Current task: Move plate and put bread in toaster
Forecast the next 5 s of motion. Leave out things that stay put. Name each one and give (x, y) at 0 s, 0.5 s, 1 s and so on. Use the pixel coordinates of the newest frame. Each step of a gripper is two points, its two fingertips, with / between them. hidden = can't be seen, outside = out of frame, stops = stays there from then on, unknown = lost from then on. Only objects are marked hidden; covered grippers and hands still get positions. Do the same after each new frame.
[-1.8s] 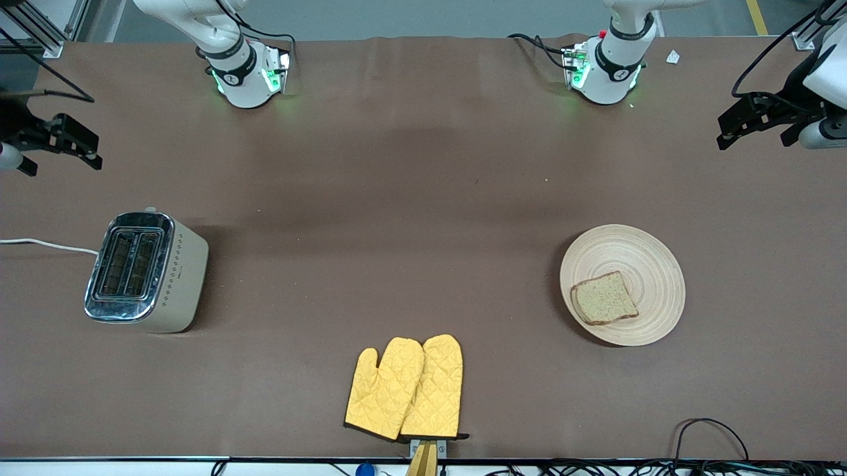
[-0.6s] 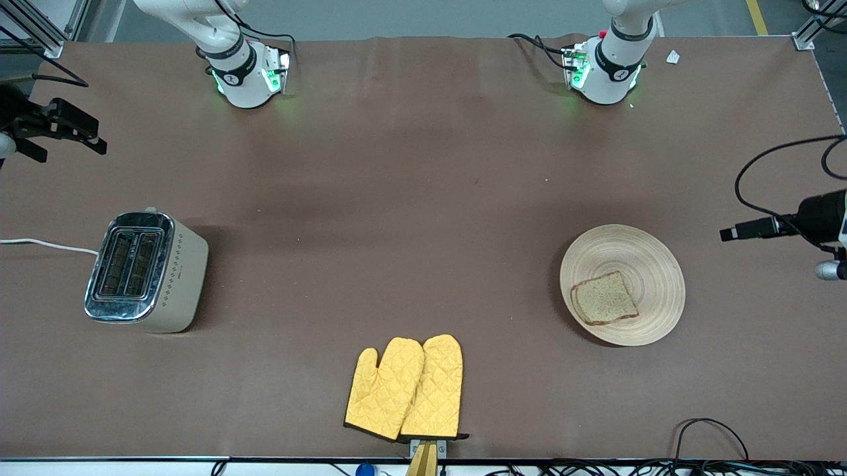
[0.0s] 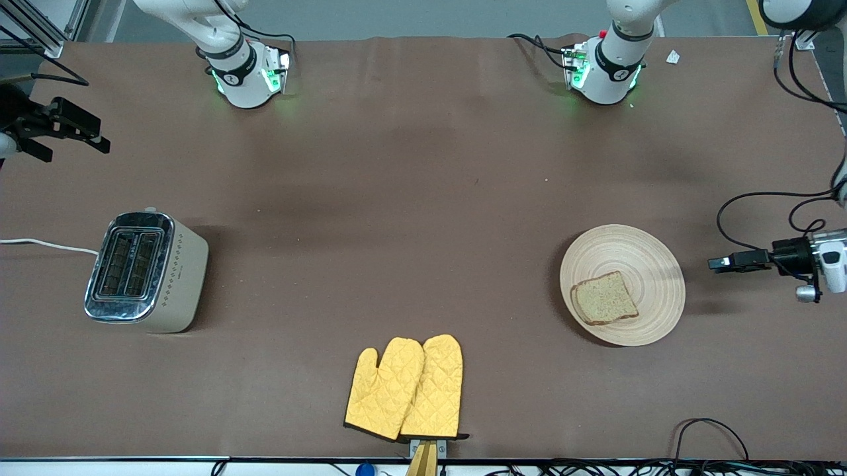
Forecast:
round wooden plate: (622, 284) (622, 284) (622, 284) (622, 283) (605, 287) (559, 290) (476, 280) (427, 258) (411, 248) stops
slice of bread: (603, 299) (603, 299) (603, 299) (602, 295) (582, 297) (534, 299) (452, 290) (404, 267) (388, 256) stops
robot's left gripper: (710, 265)/(716, 269) (684, 273)/(686, 279) (673, 277)/(674, 281) (669, 280)/(669, 281) (658, 287)/(658, 288) (620, 288)/(620, 289) (532, 285)/(533, 286) (471, 255)/(473, 256) (456, 249)/(458, 250) (469, 266)/(477, 270) (534, 305)/(547, 303)
robot's right gripper: (55, 157)/(108, 149) (58, 154)/(111, 145) (60, 155)/(111, 146) (59, 156)/(111, 147) (55, 157)/(107, 149) (76, 157)/(123, 148) (85, 168)/(129, 159) (137, 199)/(173, 194) (195, 217)/(232, 218) (263, 238)/(298, 243) (319, 242)/(354, 245)

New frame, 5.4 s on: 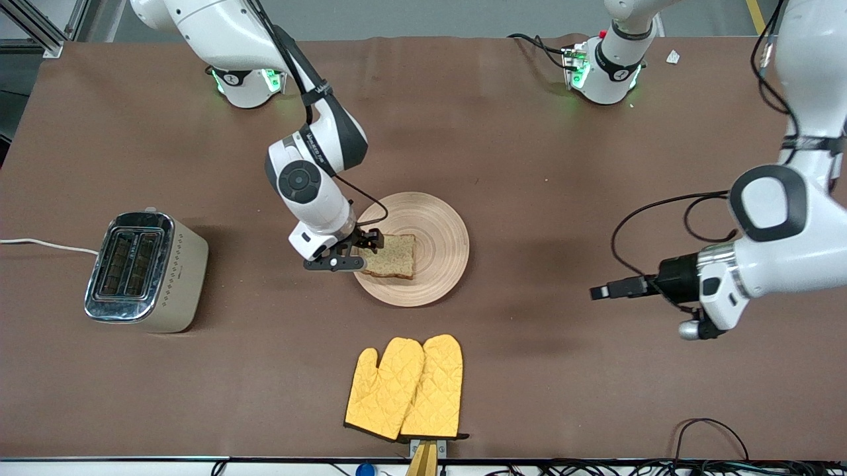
slice of bread: (385, 255) (385, 255) (385, 255) (385, 255) (387, 255) (381, 256) (356, 256) (297, 248) (236, 251) (209, 257) hidden
robot's left gripper: (591, 294)/(613, 292) (647, 254)/(686, 253) (694, 199)/(748, 198) (726, 160)/(783, 158) stops
robot's right gripper: (341, 251)/(374, 250) (349, 251)/(374, 249) (352, 252)/(370, 250) (352, 254)/(369, 252) (362, 254)/(365, 253) (358, 255)/(359, 255) (342, 244)/(343, 244) (279, 230)/(280, 230) (208, 227)/(210, 228) (153, 235)/(155, 235) (126, 238)/(128, 238)

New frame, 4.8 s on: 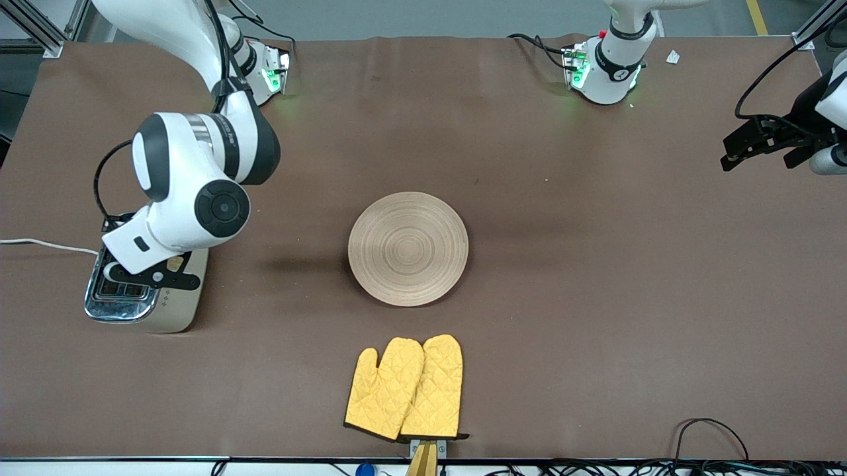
robot's left gripper: (726, 165)/(783, 163) (725, 165)/(782, 163) (723, 165)/(780, 163) (719, 164)/(776, 163) (719, 164)/(776, 163) (718, 165)/(775, 163) (717, 165)/(775, 164) (714, 164)/(772, 164) stops
robot's right gripper: (130, 237)/(132, 237) (112, 240)/(114, 240) (91, 250)/(92, 250) (89, 250)/(91, 250) (89, 249)/(90, 250) (87, 250)/(88, 250) (91, 252)/(93, 252) (95, 253)/(96, 253) (100, 256)/(111, 256) (97, 258)/(146, 258) (127, 259)/(181, 263)

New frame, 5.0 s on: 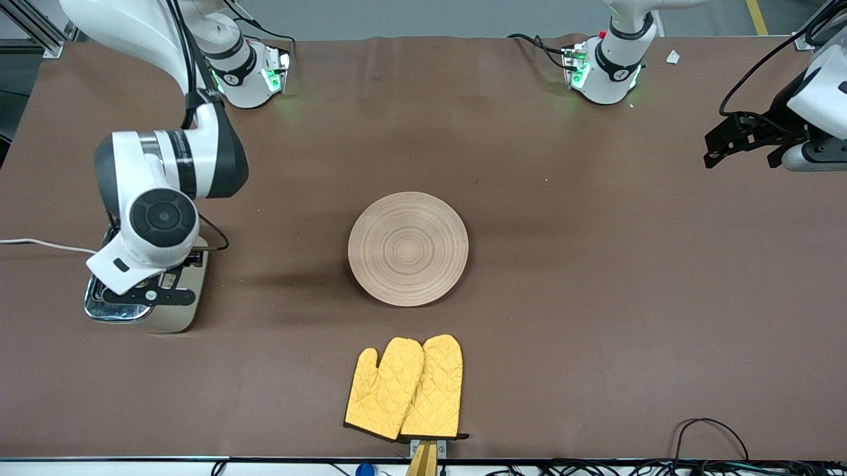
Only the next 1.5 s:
robot's right gripper: (127, 259)/(180, 263) (117, 224)/(176, 231) (55, 175)/(118, 185) (20, 181)/(76, 180)

